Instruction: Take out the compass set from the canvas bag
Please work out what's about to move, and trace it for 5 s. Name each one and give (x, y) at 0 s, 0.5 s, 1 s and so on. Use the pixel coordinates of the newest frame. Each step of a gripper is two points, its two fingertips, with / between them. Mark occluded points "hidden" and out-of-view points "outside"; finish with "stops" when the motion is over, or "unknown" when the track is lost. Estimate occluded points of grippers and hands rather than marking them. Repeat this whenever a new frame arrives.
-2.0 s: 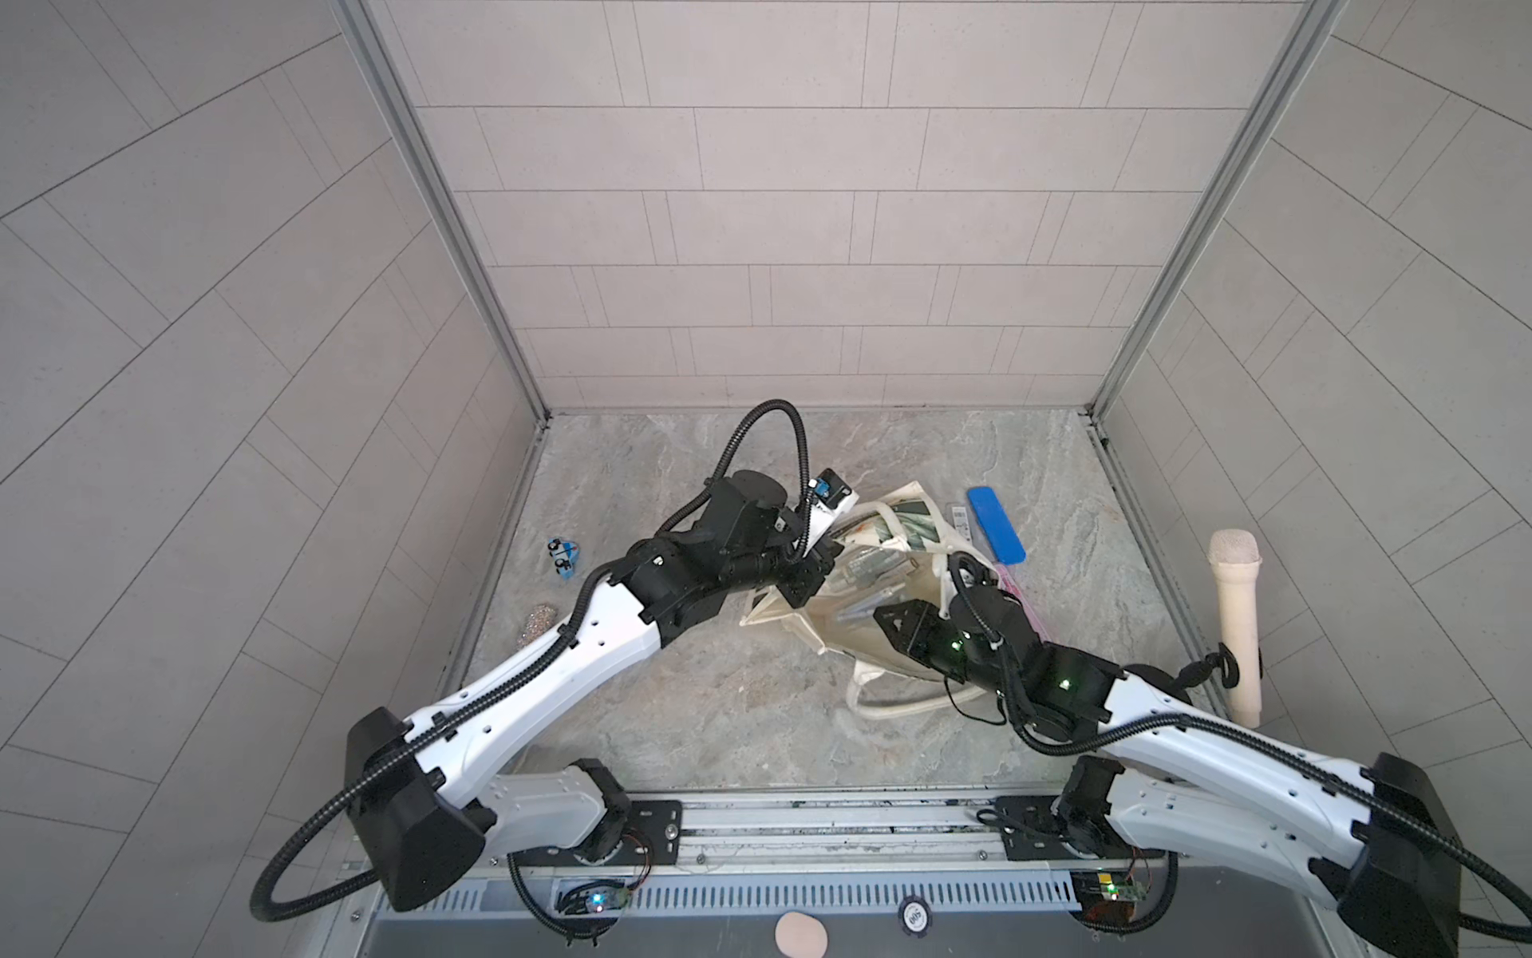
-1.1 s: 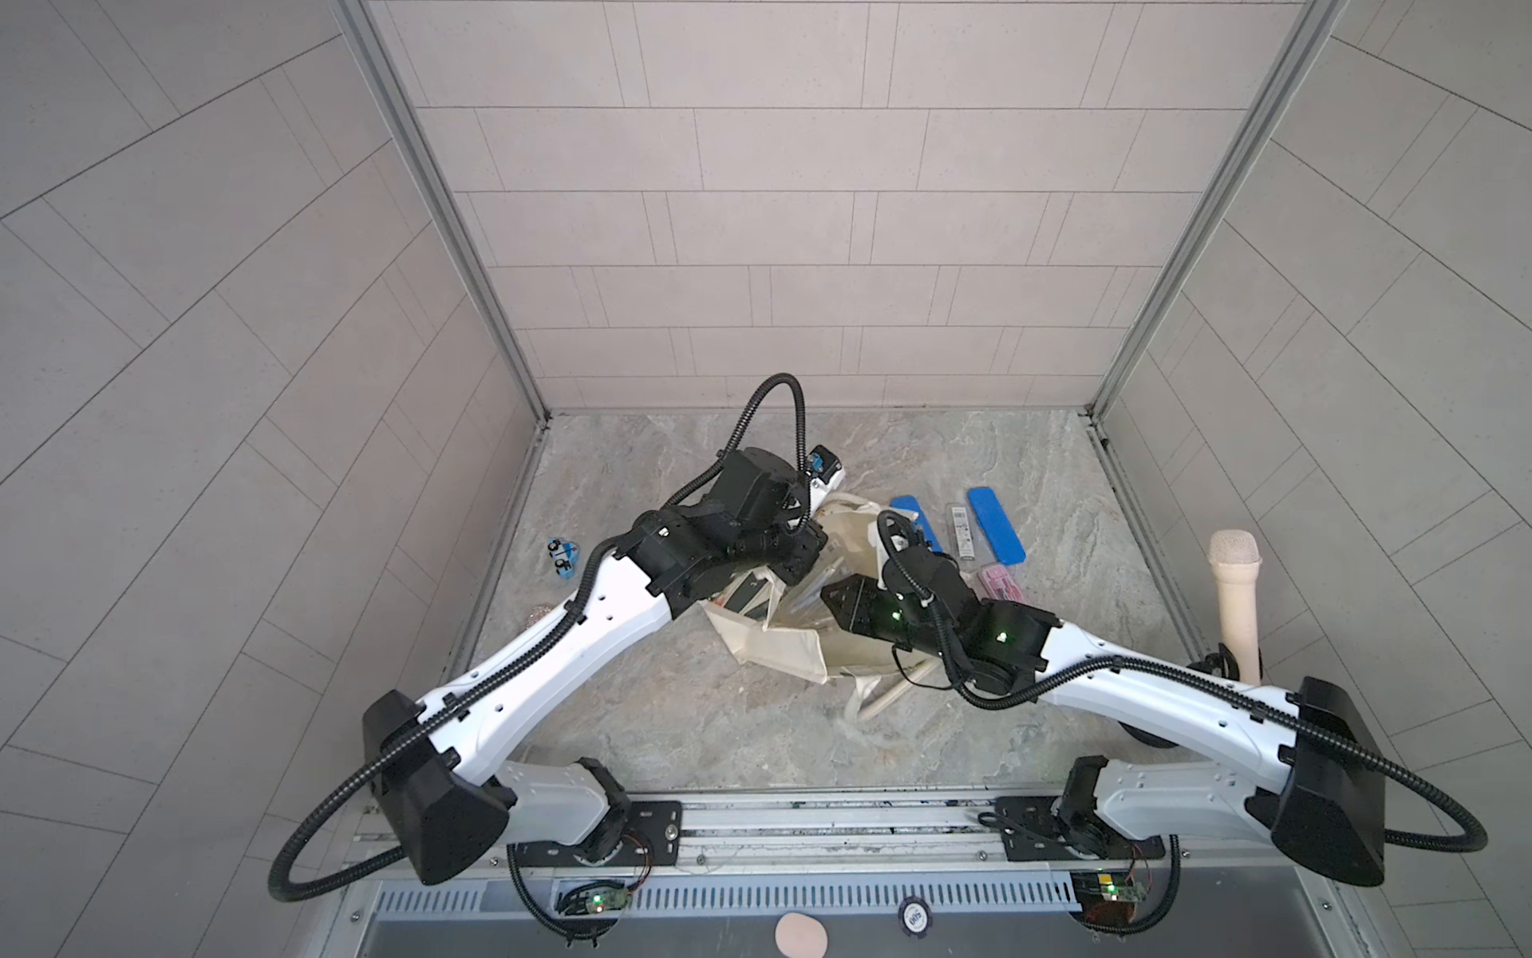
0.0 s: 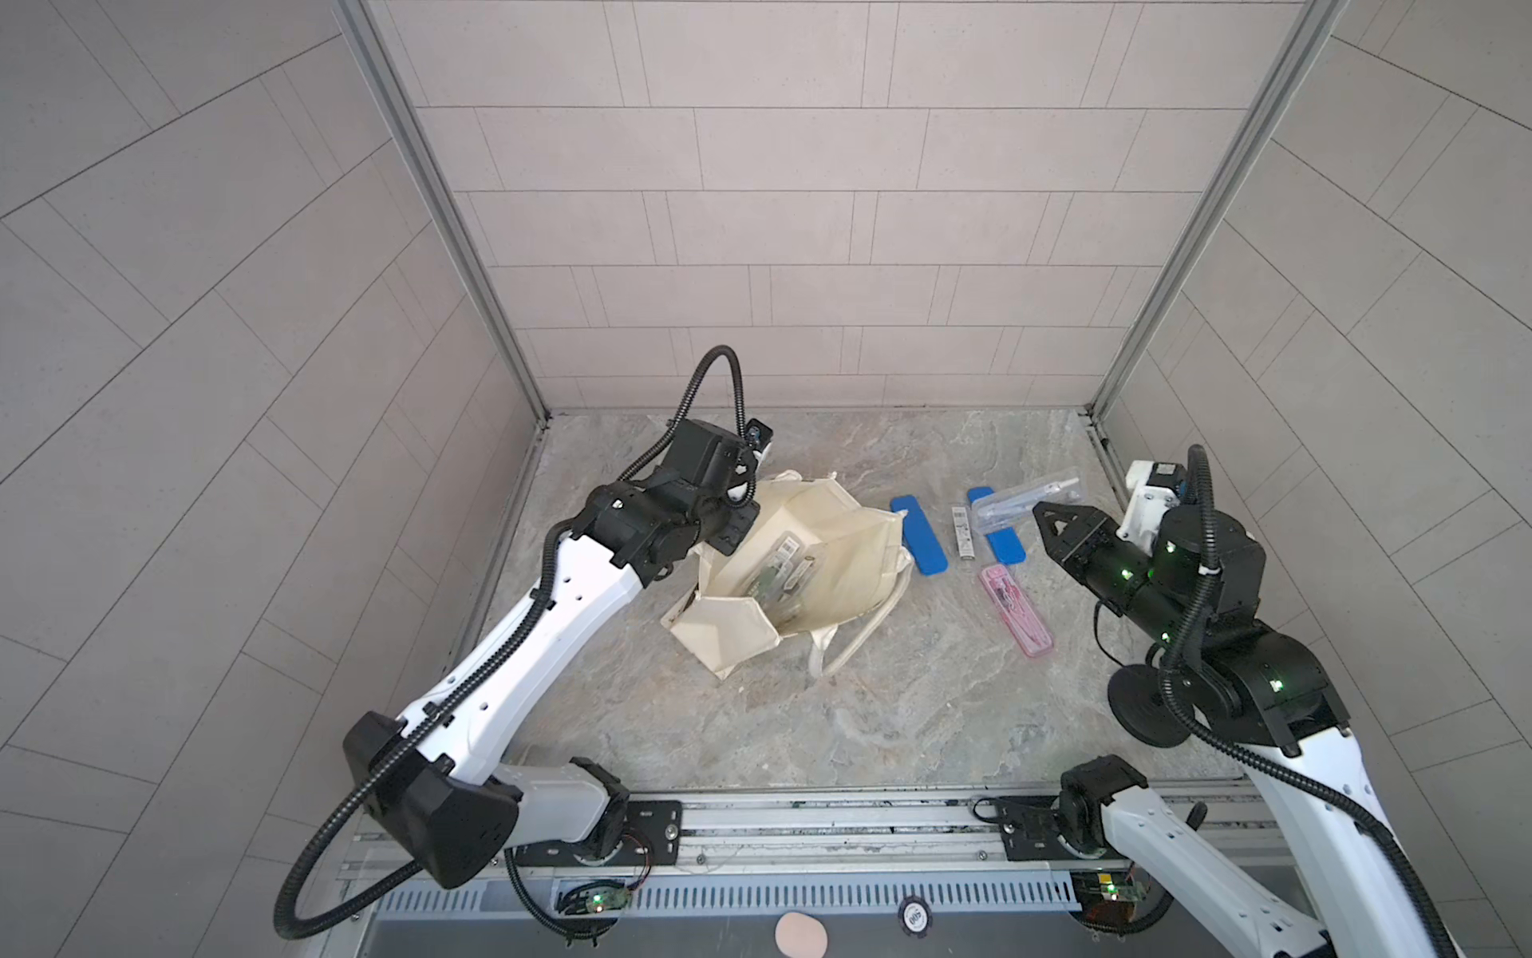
cream canvas bag: (790, 575) (730, 596) (756, 602) stops
clear case with blue compass: (1022, 501) (984, 592) (959, 651) (958, 644) (957, 642) (955, 635) (955, 635) hidden hidden hidden (979, 632)
clear case with pink compass: (775, 572) (723, 565) (751, 573) stops
clear case with silver compass: (768, 577) (725, 553) (755, 561) stops
left gripper: (735, 529)/(742, 522) (720, 536)/(728, 529) (729, 569)/(737, 562) stops
right gripper: (1034, 503)/(1034, 513) (989, 592)/(989, 601) (974, 641)/(974, 651) (971, 637)/(974, 652) (958, 623)/(973, 658) (944, 604)/(964, 638) (914, 608)/(950, 644) (878, 598)/(916, 632) (890, 600)/(930, 634) (914, 605)/(956, 639) (935, 610)/(978, 645)

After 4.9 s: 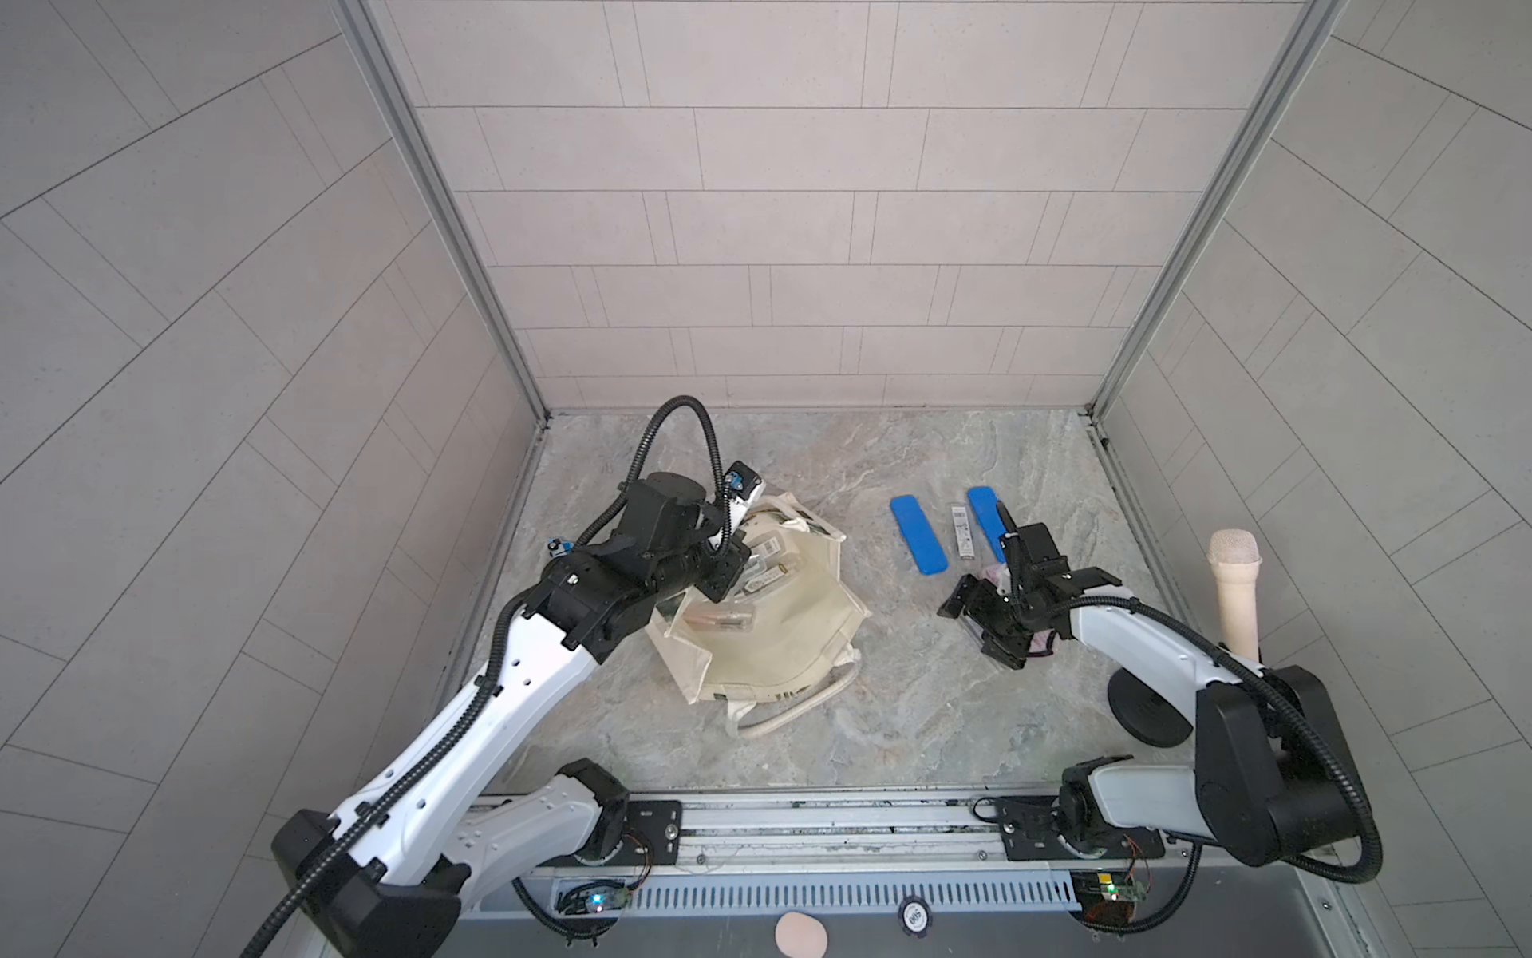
left gripper: (728, 572)/(735, 565) (728, 572)/(735, 565) (735, 575)/(742, 568) (743, 579)/(750, 572) (755, 588)/(762, 581) (759, 592)/(766, 585) stops
right gripper: (938, 611)/(981, 647) (922, 608)/(962, 639) (847, 582)/(852, 594) (775, 616)/(781, 629) (751, 612)/(763, 632) (746, 625)/(758, 649) (745, 626)/(757, 650) (743, 627)/(755, 651) (735, 607)/(749, 639) stops

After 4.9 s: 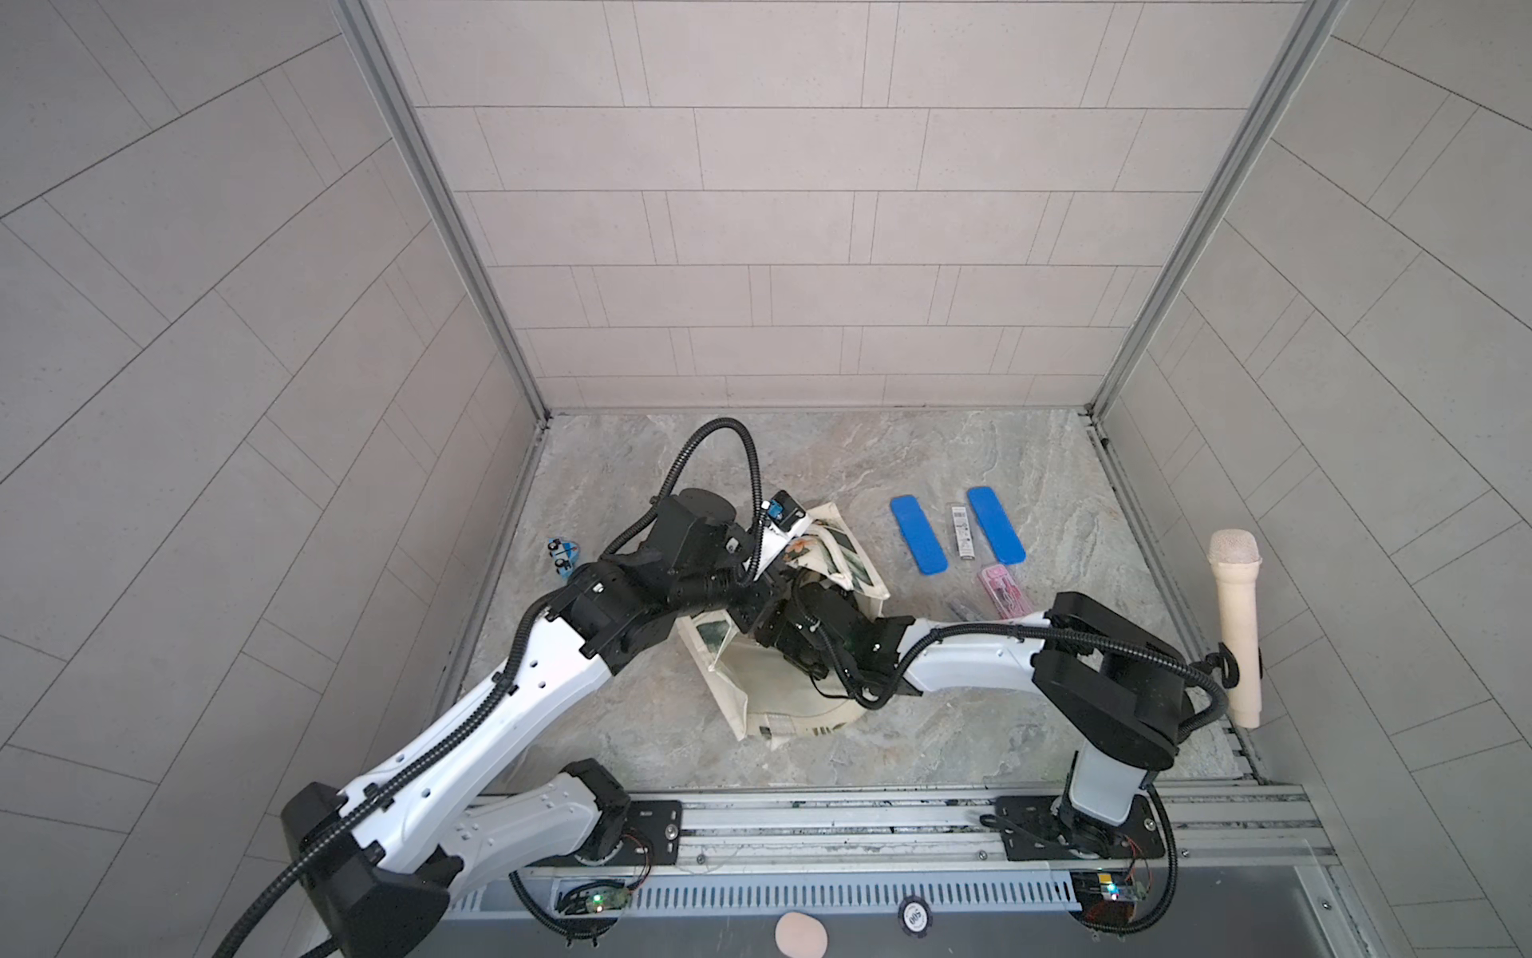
right gripper: (744, 604)/(759, 635) (750, 600)/(765, 631) (756, 600)/(768, 630) (761, 602)/(769, 630) (768, 603)/(775, 628) (788, 599)/(797, 620) (788, 623)/(797, 644) (764, 601)/(773, 630) (767, 600)/(775, 627) stops

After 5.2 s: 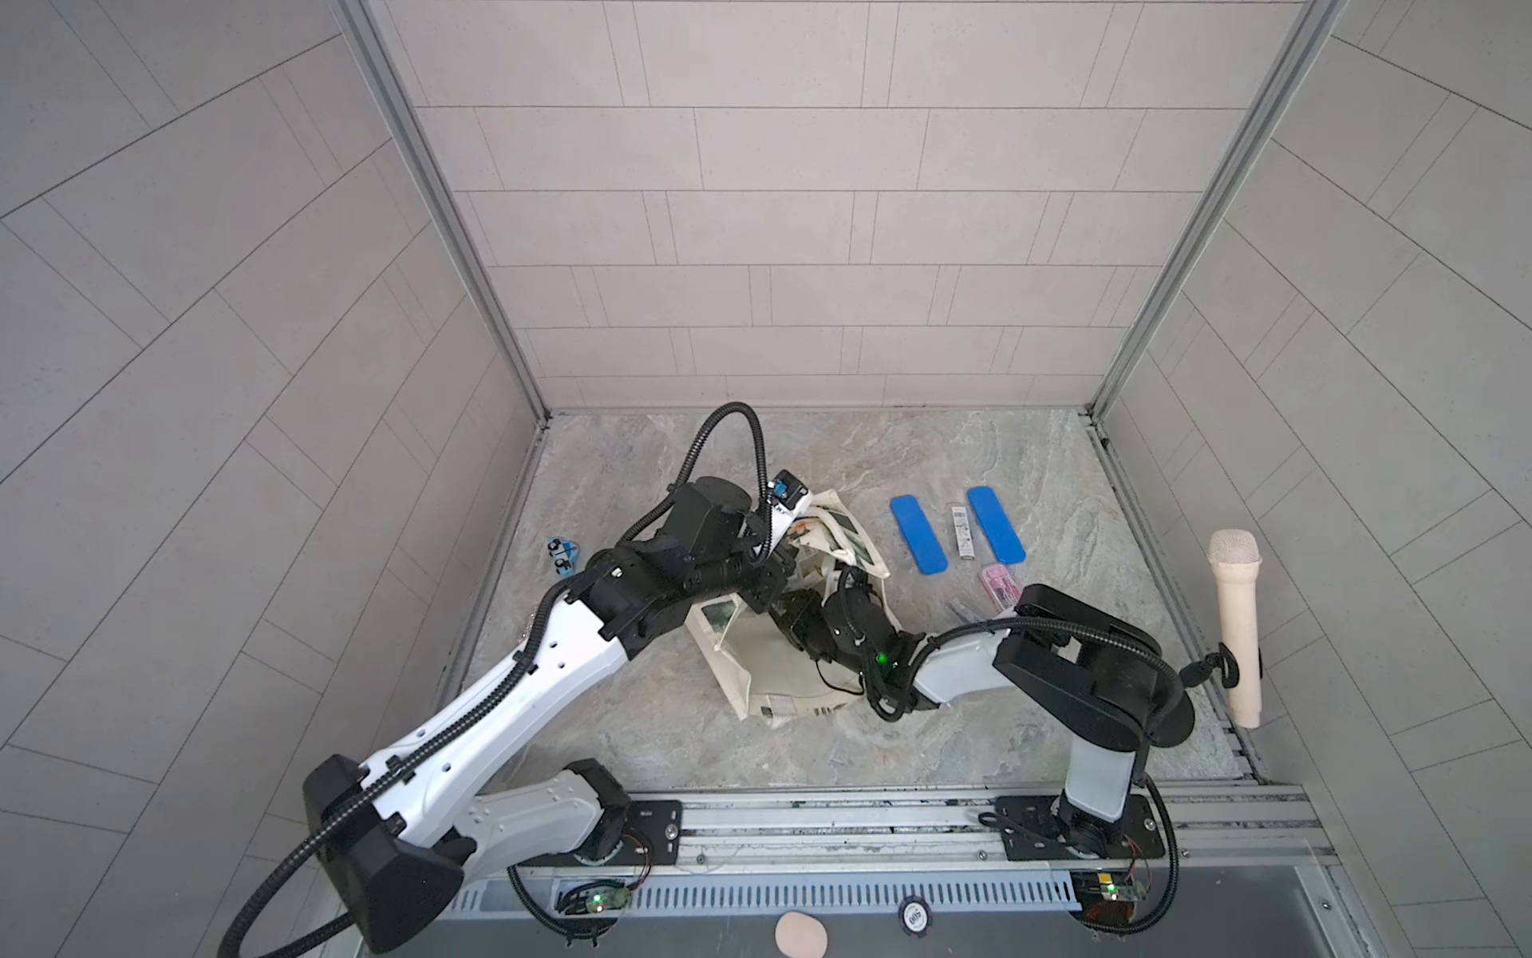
clear case with pink compass: hidden hidden (943, 534) (993, 515) (911, 594) (905, 560) (894, 552) (886, 546) stops
clear case with silver compass: hidden hidden (783, 558) (773, 568) (771, 577) (771, 577) (773, 585) (773, 587) (773, 587) (768, 584) (762, 594)
right gripper: (771, 604)/(775, 613) (771, 592)/(773, 601) (936, 542)/(939, 551) (1012, 513)/(1012, 522) (928, 590)/(927, 599) (922, 558)/(917, 568) (909, 543)/(901, 556) (903, 541)/(891, 556) (941, 532)/(919, 546) (891, 563)/(891, 575) (789, 653)/(793, 665)

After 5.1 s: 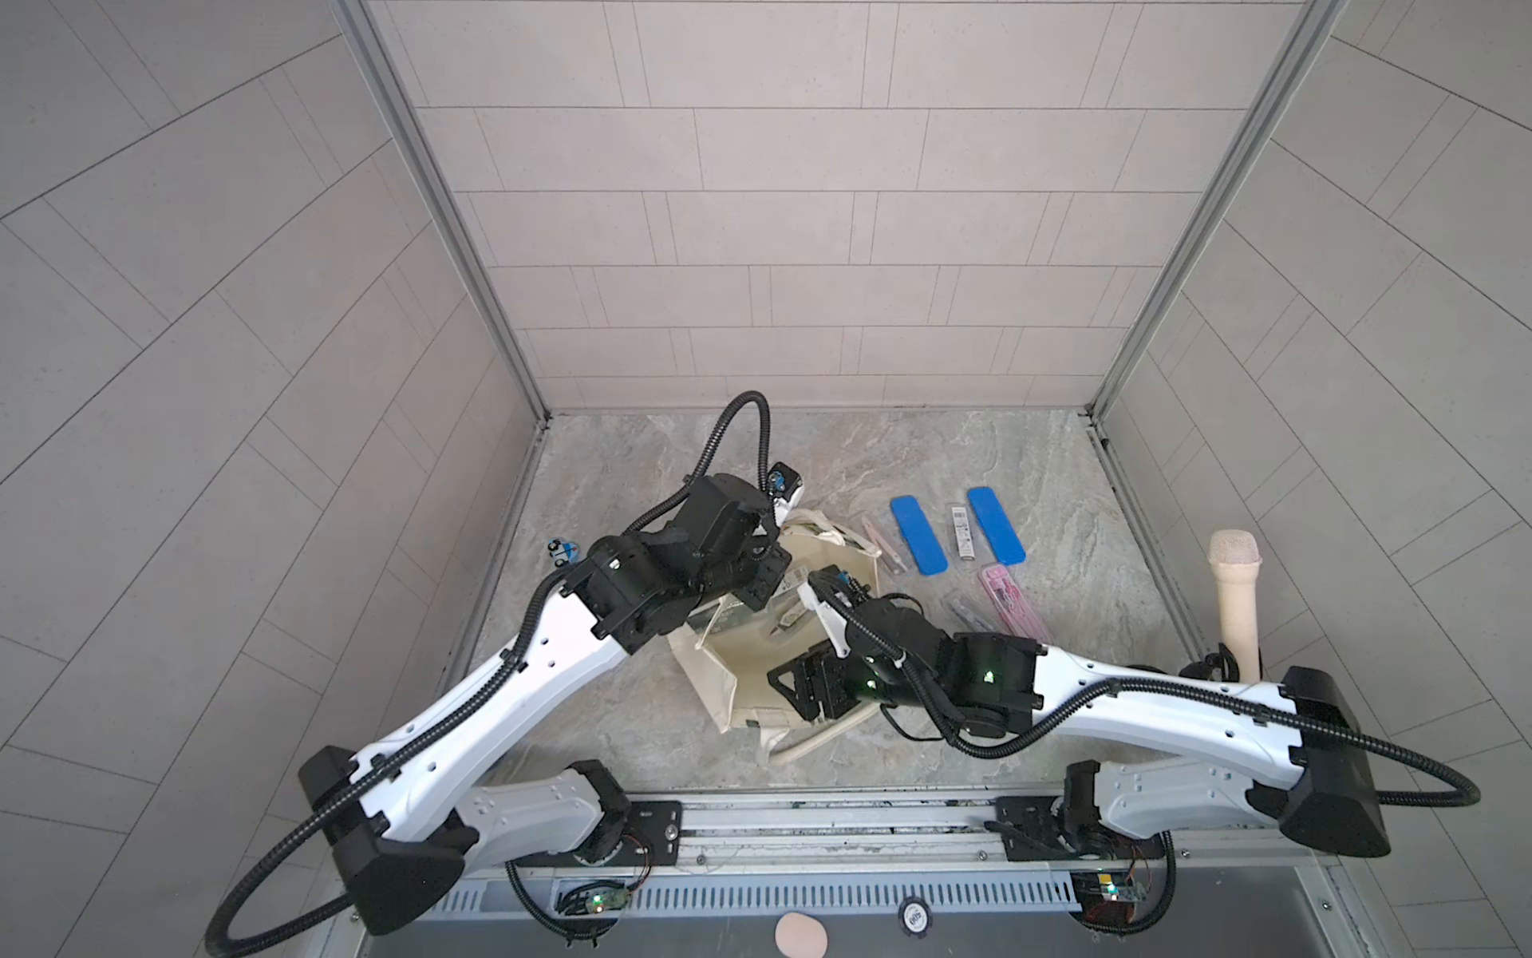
left gripper: (768, 580)/(775, 572) (769, 541)/(777, 534) (786, 577)/(793, 570) (797, 604)/(804, 596) stops
right gripper: (768, 671)/(773, 683) (811, 626)/(815, 638) (822, 633)/(826, 648) (828, 649)/(840, 675) (804, 627)/(815, 651) (789, 612)/(800, 637) (786, 609)/(798, 637) (785, 608)/(797, 636) (785, 610)/(795, 633) stops

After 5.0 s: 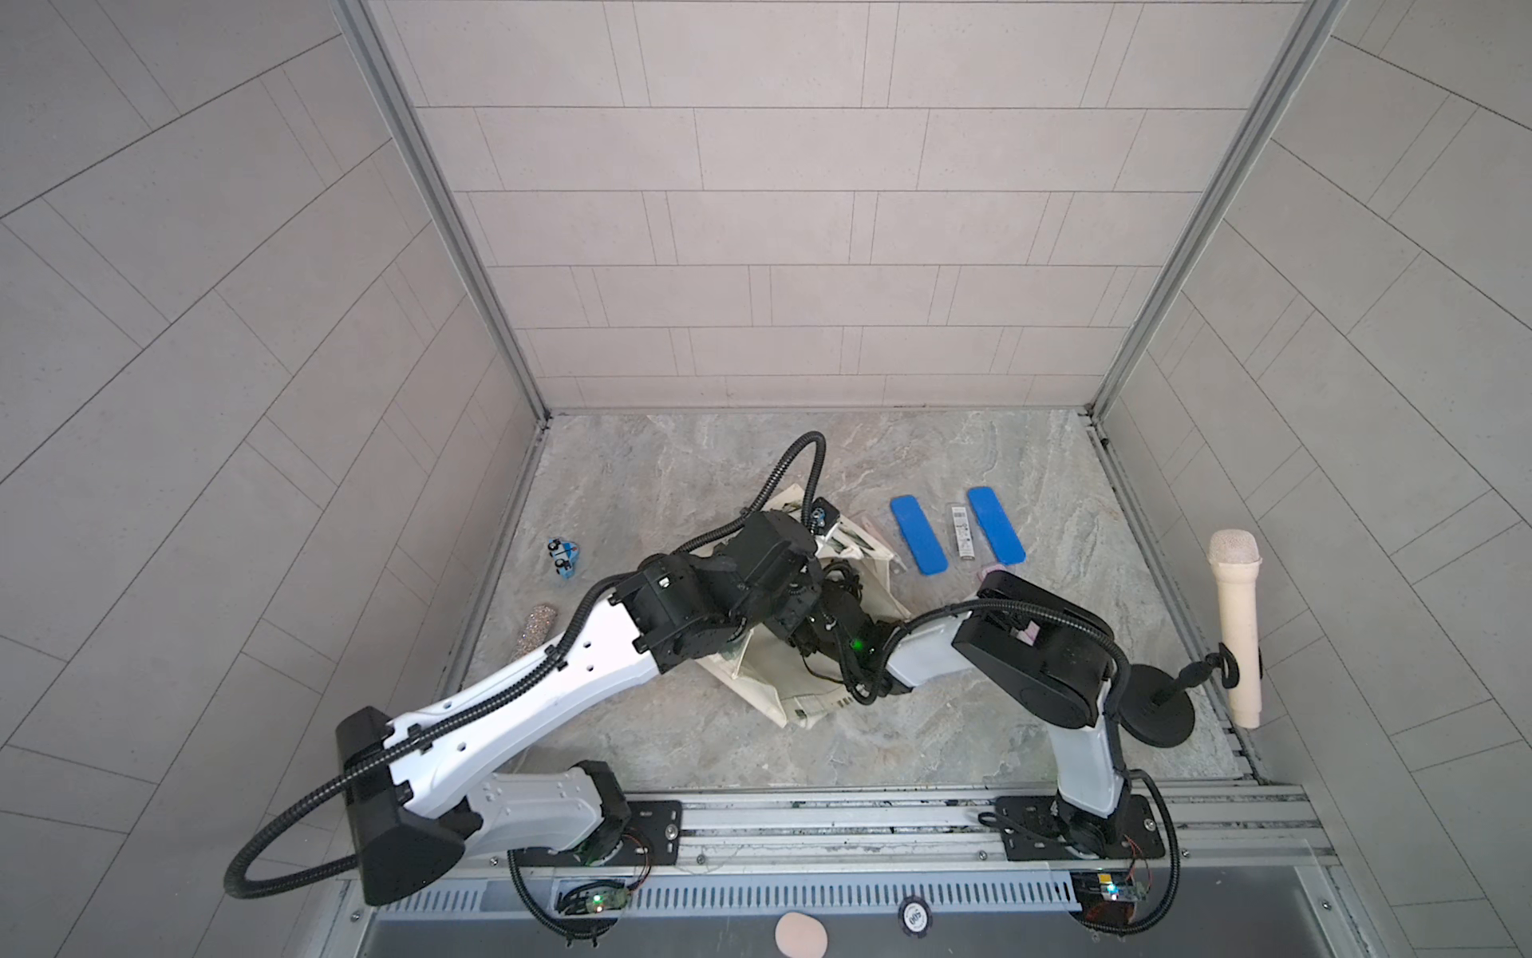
clear case with silver compass: hidden hidden hidden (916, 597) (959, 619) (934, 637) stops
left gripper: (797, 601)/(804, 594) (791, 601)/(798, 594) (788, 597)/(795, 590) (784, 587)/(792, 580) (765, 583)/(772, 575) stops
right gripper: (785, 616)/(790, 625) (785, 617)/(789, 626) (814, 623)/(816, 633) (897, 640)/(899, 650) (943, 654)/(946, 663) (926, 661)/(931, 671) (930, 656)/(940, 664) (931, 643)/(948, 650) (920, 643)/(947, 645) (903, 659)/(947, 651) (903, 659)/(960, 647)

